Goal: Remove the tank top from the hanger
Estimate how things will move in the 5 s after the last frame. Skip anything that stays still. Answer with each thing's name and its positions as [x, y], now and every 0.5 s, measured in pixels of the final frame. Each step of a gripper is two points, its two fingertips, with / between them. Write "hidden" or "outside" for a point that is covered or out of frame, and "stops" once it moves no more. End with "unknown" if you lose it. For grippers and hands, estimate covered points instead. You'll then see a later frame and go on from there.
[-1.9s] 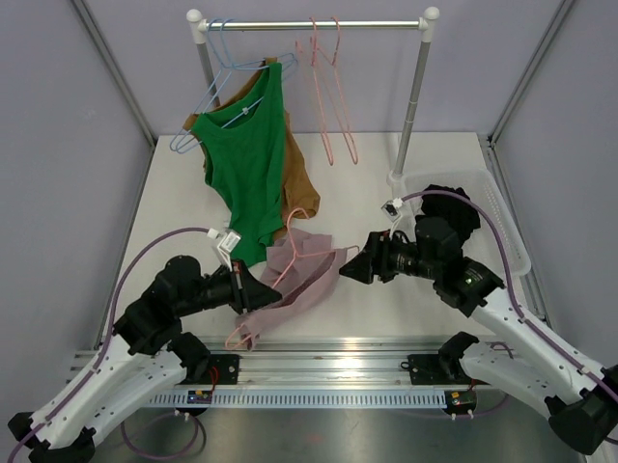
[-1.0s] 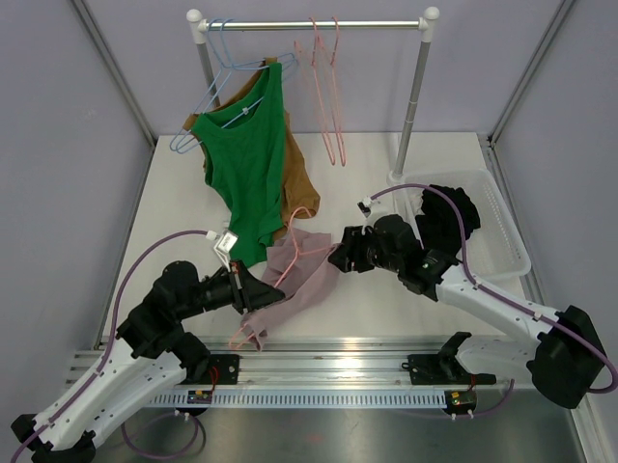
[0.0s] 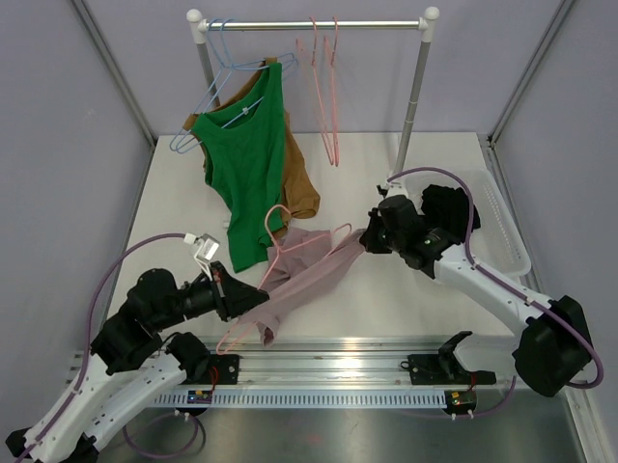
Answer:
mauve tank top: [302, 273] [308, 278] [329, 283] [346, 290] [350, 294] [351, 295] [351, 295] [351, 295] [351, 295] [344, 295] [351, 271]
pink hanger: [281, 269] [283, 211] [258, 150] [241, 164] [252, 156] [280, 114] [294, 89] [307, 89] stops
robot's left gripper: [268, 294]/[269, 295] [273, 253]/[273, 254] [269, 198]/[269, 198] [234, 193]/[234, 193] [254, 179]/[254, 179] [282, 125]/[283, 125] [297, 97]/[298, 97] [282, 115]/[313, 110] [208, 140]/[246, 132] [182, 207]/[221, 204] [162, 241]/[203, 237]
robot's right gripper: [365, 240]/[365, 240] [356, 257]/[356, 257] [374, 276]/[374, 276] [382, 262]/[382, 262] [352, 274]/[379, 268] [360, 273]/[387, 265] [362, 275]/[389, 266] [352, 277]/[379, 272] [339, 292]/[369, 284] [339, 295]/[348, 291] [357, 257]/[358, 256]

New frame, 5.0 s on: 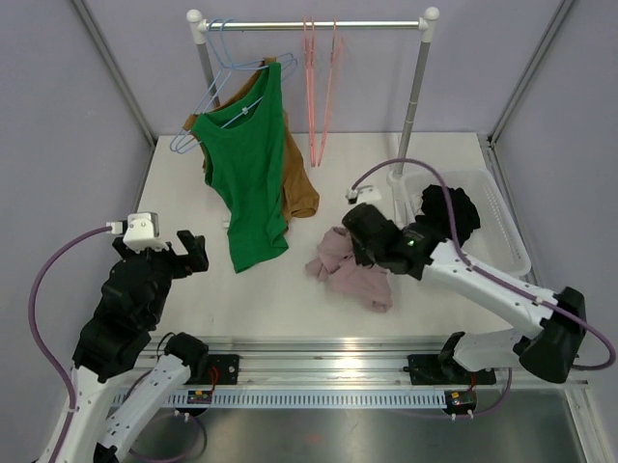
mauve tank top: [352, 268] [424, 200] [456, 218] stops
green tank top: [248, 166] [248, 166] [248, 166] [248, 166] [248, 166] [248, 166] [248, 166] [248, 166] [252, 171] [249, 168] [248, 201]
blue hanger: [234, 89] [234, 89] [234, 89] [234, 89] [234, 89] [234, 89] [234, 89] [234, 89] [241, 93] [235, 84] [231, 144]
robot's left gripper: [161, 241]/[202, 236] [158, 239]/[198, 232] [158, 238]/[198, 229] [155, 235]/[195, 225] [157, 164]/[201, 158] [195, 111]/[236, 112] [197, 86]/[235, 90] [217, 96]/[237, 99] [235, 98]/[235, 98] [230, 85]/[230, 85] [225, 105]/[226, 105]
robot's right gripper: [361, 249]/[361, 249] [459, 175]/[459, 175] [456, 213]/[456, 213] [445, 195]/[475, 209] [426, 182]/[454, 191] [401, 220]/[418, 223] [394, 227]/[414, 226] stops

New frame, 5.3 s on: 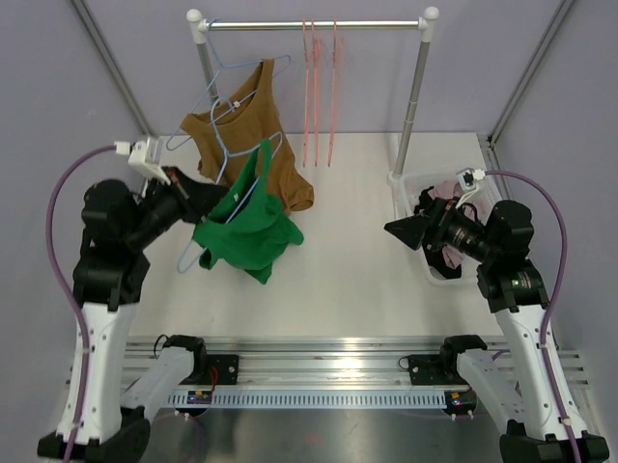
green tank top: [247, 224] [261, 257] [265, 263] [265, 261] [278, 259] [288, 261] [300, 277] [325, 296] [341, 308] [342, 313] [342, 313]
blue hanger: [229, 185] [254, 245] [262, 262] [261, 263] [267, 266] [261, 241] [259, 177] [253, 140] [247, 161] [259, 154] [275, 109]
robot's left gripper: [227, 186]/[228, 186] [257, 260]/[257, 260] [260, 267]/[260, 268] [260, 268]/[260, 268] [261, 278]/[261, 278] [254, 268]/[254, 268] [223, 213]/[223, 214] [262, 191]/[262, 191] [251, 176]/[252, 176] [267, 163]/[268, 163] [284, 104]/[285, 104]
robot's right gripper: [386, 225]/[403, 222] [340, 253]/[355, 247] [305, 259]/[325, 250] [311, 237]/[314, 236] [356, 220]/[356, 220] [372, 217]/[372, 217] [372, 236]/[372, 236] [380, 248]/[380, 248] [371, 250]/[371, 250] [350, 281]/[376, 276] [357, 277]/[383, 271]

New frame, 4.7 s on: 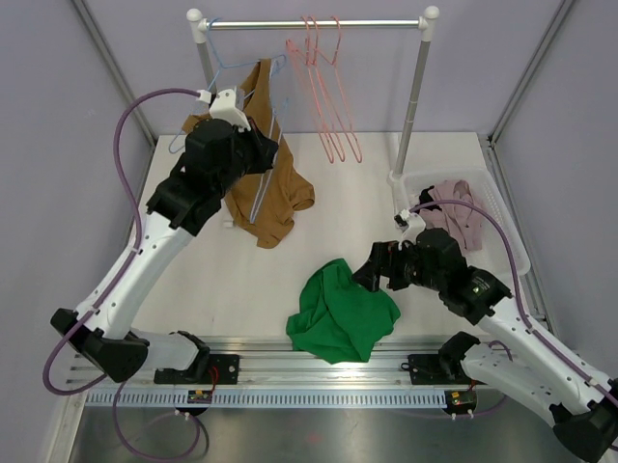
green tank top: [342, 313] [342, 313] [342, 313] [342, 313] [345, 305] [354, 282] [364, 259] [410, 219] [441, 216] [449, 217] [451, 213]
blue hanger: [267, 140] [280, 89] [285, 90] [285, 91] [286, 90] stops
robot's left gripper: [275, 144]/[276, 144] [285, 92]/[286, 92] [283, 91]/[291, 90] [241, 105]/[279, 97] [197, 180]/[235, 175] [187, 223]/[226, 223] [180, 228]/[220, 226] [172, 227]/[211, 223] [171, 227]/[211, 223] [171, 225]/[210, 220] [161, 186]/[202, 179]
robot's right gripper: [354, 276]/[379, 271] [357, 278]/[383, 271] [353, 281]/[379, 274] [343, 291]/[371, 284] [332, 313]/[362, 299] [342, 305]/[343, 305] [368, 248]/[369, 247] [472, 187]/[473, 188] [446, 213]/[448, 214] [438, 194]/[467, 209] [422, 178]/[449, 190]

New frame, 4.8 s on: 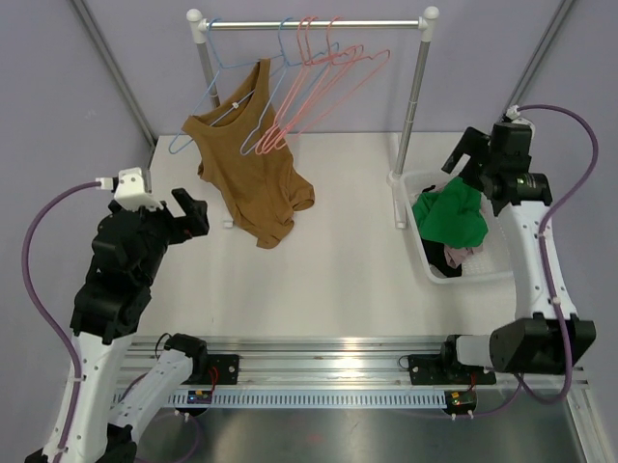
brown tank top: [253, 156] [253, 156] [253, 156] [253, 157] [253, 156] [253, 167] [253, 206] [253, 244] [258, 260] [261, 263] [269, 263]
blue hanger: [226, 88] [226, 88] [226, 88] [224, 88] [227, 83] [232, 99] [232, 160] [233, 221] [253, 261] [258, 267] [261, 271]
robot's left gripper: [164, 208]/[204, 201] [167, 132]/[209, 125] [178, 86]/[213, 86] [206, 93]/[218, 93] [222, 93]/[222, 93] [222, 77]/[222, 77] [220, 141]/[221, 141] [230, 227]/[230, 227] [254, 273]/[254, 273] [258, 274]/[258, 274] [259, 280]/[259, 280]
robot's right gripper: [448, 164]/[480, 181] [394, 212]/[416, 216] [375, 235]/[396, 230] [370, 235]/[391, 231] [370, 234]/[392, 230] [371, 232]/[393, 228] [370, 230]/[391, 223] [353, 247]/[372, 242] [303, 260]/[324, 251] [299, 241]/[311, 236] [332, 228]/[332, 228]

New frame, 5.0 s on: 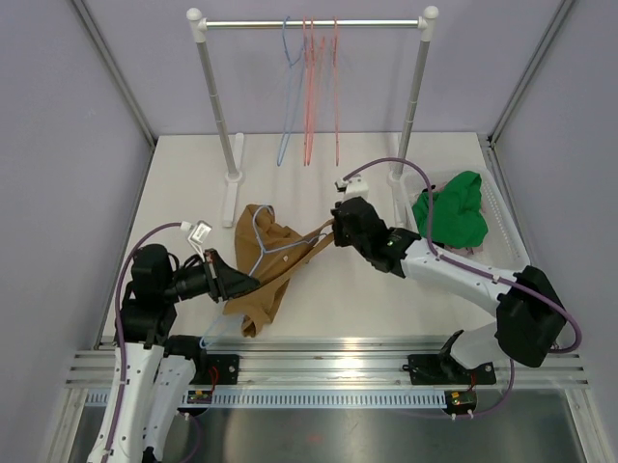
brown tank top: [269, 263] [279, 265] [297, 270] [332, 284] [333, 286] [332, 288] [332, 288] [331, 289] [330, 289] [328, 289] [342, 263]
blue hanger: [262, 271] [265, 242] [263, 194] [267, 143] [255, 138] [242, 133] [259, 88] [267, 76] [272, 82] [277, 88] [278, 90]
robot's left gripper: [259, 281]/[259, 281] [261, 271]/[261, 271] [280, 212]/[280, 213] [269, 176]/[269, 176] [233, 178]/[233, 178] [249, 138]/[249, 138] [271, 81]/[272, 80] [272, 87]/[276, 86] [226, 100]/[262, 92] [154, 183]/[194, 174] [175, 239]/[213, 235]
robot's right gripper: [337, 225]/[337, 225] [355, 229]/[355, 229] [342, 234]/[342, 234] [365, 258]/[365, 258] [324, 284]/[346, 275] [339, 267]/[369, 259] [349, 273]/[379, 265] [349, 277]/[379, 268] [334, 283]/[364, 273] [322, 296]/[350, 283] [335, 280]/[336, 279]

